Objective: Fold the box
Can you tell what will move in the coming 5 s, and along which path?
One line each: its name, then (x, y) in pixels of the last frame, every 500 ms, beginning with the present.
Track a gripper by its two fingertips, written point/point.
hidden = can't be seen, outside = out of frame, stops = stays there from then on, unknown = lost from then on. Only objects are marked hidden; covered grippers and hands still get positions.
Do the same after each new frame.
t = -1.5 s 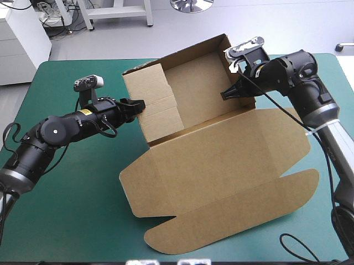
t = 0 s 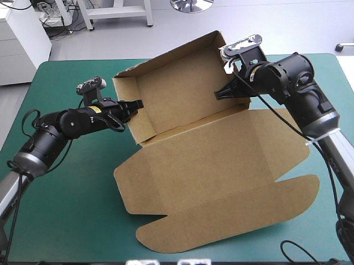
brown cardboard box: (210, 151) (196, 162) (189, 172) (191, 174) (192, 175) (193, 176) stops
left gripper: (134, 113)/(137, 112) (131, 118)/(134, 117) (132, 125)/(135, 124) (133, 129)/(139, 129) (132, 131)/(142, 131) (132, 133)/(145, 133) (132, 111)/(145, 110) (129, 82)/(141, 82) (107, 126)/(117, 140) (87, 174)/(96, 204) (86, 189)/(95, 224)
right gripper: (233, 93)/(237, 91) (230, 107)/(234, 106) (228, 122)/(232, 121) (226, 123)/(235, 121) (224, 121)/(239, 118) (221, 120)/(243, 115) (221, 106)/(242, 102) (223, 90)/(242, 85) (222, 102)/(241, 97) (220, 117)/(240, 113) (220, 132)/(239, 128)

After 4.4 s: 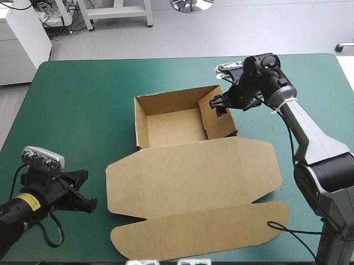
brown cardboard box: (193, 176) (193, 176) (205, 179) (271, 125) (307, 132) (316, 138) stops
left gripper: (87, 172)/(96, 202) (86, 189)/(95, 224) (86, 188)/(95, 224) (86, 191)/(95, 225) (89, 192)/(96, 227) (90, 193)/(97, 227) (90, 193)/(97, 227) (90, 194)/(97, 228) (91, 197)/(98, 231) (92, 200)/(98, 233) (92, 203)/(98, 235)
right gripper: (220, 115)/(240, 110) (219, 133)/(240, 128) (228, 127)/(232, 125) (304, 84)/(308, 83) (348, 99)/(348, 99) (351, 106)/(353, 108) (342, 87)/(353, 88) (317, 76)/(336, 69) (286, 157)/(299, 129) (283, 227)/(300, 187) (284, 245)/(304, 204)

